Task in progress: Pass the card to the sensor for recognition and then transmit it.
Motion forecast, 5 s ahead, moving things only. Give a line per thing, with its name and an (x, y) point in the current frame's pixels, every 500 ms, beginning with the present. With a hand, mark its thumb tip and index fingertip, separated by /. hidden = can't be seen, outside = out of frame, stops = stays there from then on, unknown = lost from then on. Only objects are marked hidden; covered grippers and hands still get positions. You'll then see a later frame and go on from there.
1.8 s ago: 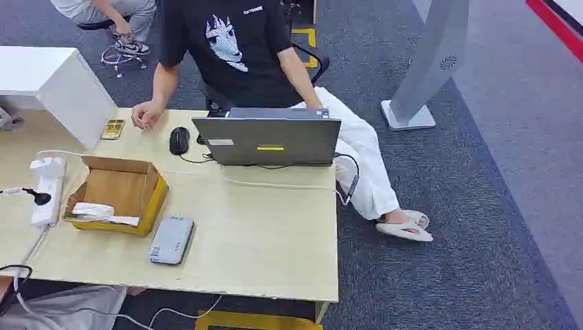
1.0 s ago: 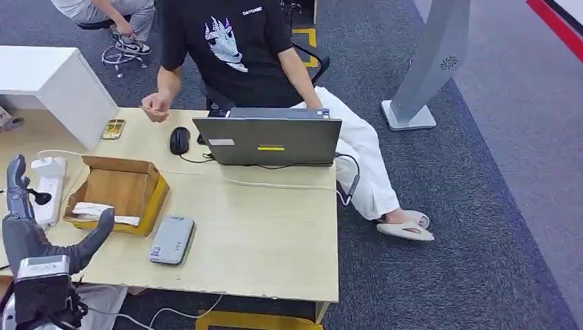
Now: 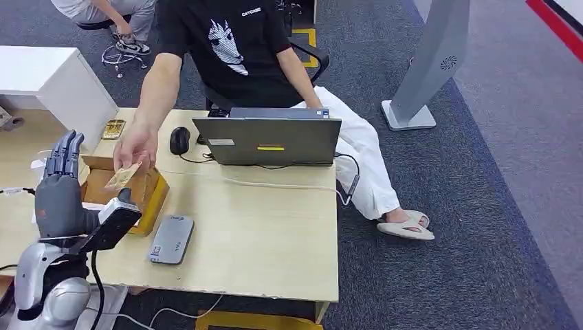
gold card: (123, 176) (119, 184) (118, 188) (118, 192) (101, 215) (84, 238) (65, 254) (55, 256) (70, 250) (96, 243) (120, 237)
robot hand: (127, 191)/(81, 136) (119, 193)/(103, 166) (114, 193)/(116, 185) (115, 195)/(116, 186) (100, 219)/(101, 210) (86, 242)/(86, 233) (67, 258)/(70, 250) (58, 260)/(62, 252) (73, 254)/(76, 246) (101, 246)/(102, 238) (125, 241)/(125, 233)
human hand: (127, 165)/(118, 171) (124, 174)/(114, 176) (127, 184)/(115, 186) (169, 133)/(159, 142) (172, 148)/(162, 155) (175, 163)/(166, 167) (175, 165)/(165, 170) (148, 160)/(130, 164) (130, 158)/(108, 163) stops

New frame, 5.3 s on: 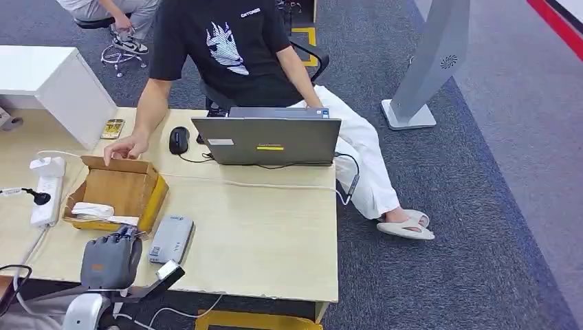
gold card: (130, 235) (133, 236) (141, 234) (153, 231) (154, 230) (128, 179) (95, 158) (61, 134) (93, 120) (146, 102) (154, 135)
robot hand: (137, 240)/(136, 231) (139, 241)/(138, 232) (146, 238)/(145, 229) (156, 234)/(156, 224) (156, 233)/(156, 223) (125, 183)/(123, 175) (93, 162)/(88, 155) (63, 138)/(58, 128) (78, 138)/(72, 130) (89, 140)/(55, 119) (97, 180)/(46, 133)
human hand: (129, 157)/(107, 163) (129, 158)/(107, 164) (130, 158)/(108, 163) (132, 158)/(109, 163) (131, 158)/(108, 163) (130, 154)/(104, 152) (100, 149)/(82, 151) (79, 123)/(63, 126) (95, 112)/(81, 118) (137, 104)/(136, 111) (154, 137)/(150, 147)

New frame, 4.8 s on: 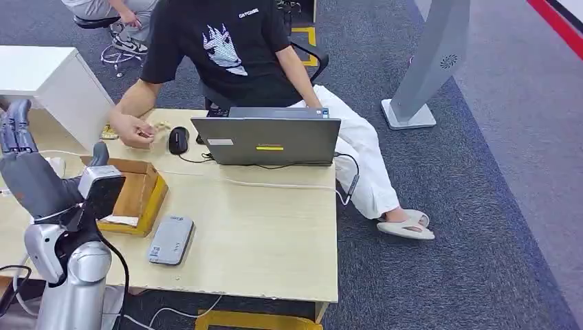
gold card: (153, 129) (157, 146) (158, 145) (159, 144) stops
robot hand: (101, 144)/(26, 102) (91, 233)/(75, 181) (64, 260)/(45, 201) (63, 269)/(45, 207) (103, 263)/(100, 205) (130, 266)/(139, 212) (126, 269)/(137, 217) (109, 273)/(117, 220) (92, 277)/(97, 223) (73, 281)/(73, 225) (52, 283)/(46, 227)
human hand: (150, 131)/(148, 139) (159, 147)/(155, 158) (159, 148)/(155, 159) (159, 149)/(155, 160) (158, 149)/(155, 162) (158, 149)/(155, 162) (155, 147)/(152, 158) (149, 142)/(145, 151) (144, 138)/(138, 144) (138, 140)/(131, 146) (133, 147)/(123, 154)

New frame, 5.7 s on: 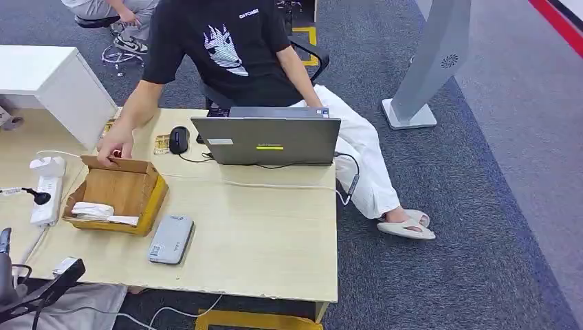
robot hand: (24, 287)/(7, 230) (26, 275)/(18, 225) (33, 276)/(24, 222) (37, 277)/(23, 220) (36, 261)/(15, 206) (30, 240)/(7, 189) (4, 229)/(0, 193) (7, 226)/(0, 191) (15, 222)/(0, 191) (26, 231)/(0, 206) (37, 230)/(9, 201)

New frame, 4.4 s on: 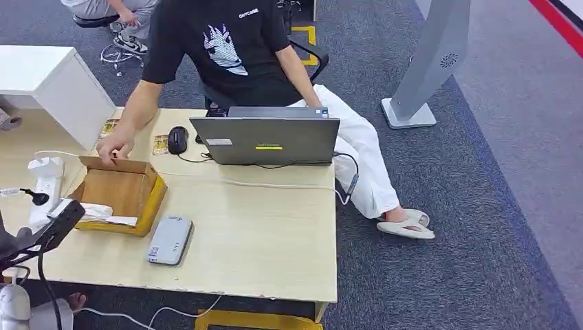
robot hand: (25, 230)/(0, 205) (28, 234)/(0, 210) (71, 212)/(43, 164) (87, 209)/(62, 152) (86, 220)/(64, 163) (84, 230)/(67, 174) (87, 229)/(71, 172) (91, 232)/(78, 177) (96, 235)/(84, 181) (103, 240)/(92, 186) (101, 235)/(98, 185)
human hand: (121, 157)/(109, 164) (121, 157)/(108, 164) (121, 157)/(109, 164) (123, 155)/(111, 162) (126, 153)/(113, 160) (130, 150)/(115, 157) (131, 149)/(116, 156) (131, 149)/(116, 156) (130, 151)/(115, 158) (126, 160)/(109, 166) (123, 167)/(102, 173)

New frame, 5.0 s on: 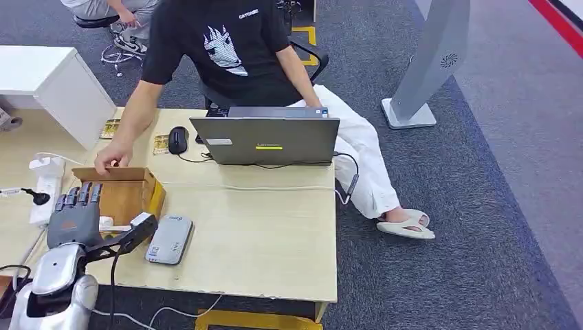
robot hand: (101, 235)/(98, 185) (115, 229)/(108, 189) (121, 222)/(122, 205) (122, 224)/(123, 208) (124, 225)/(125, 206) (125, 227)/(124, 199) (111, 233)/(110, 198) (84, 241)/(89, 206) (71, 242)/(78, 204) (68, 239)/(73, 194) (67, 238)/(70, 188)
human hand: (123, 167)/(102, 173) (123, 168)/(102, 175) (122, 167)/(102, 176) (99, 176)/(79, 185) (115, 196)/(91, 208) (118, 193)/(102, 205) (105, 196)/(90, 206) (71, 207)/(51, 216) (68, 195)/(47, 206) (85, 169)/(67, 183) (96, 153)/(79, 169)

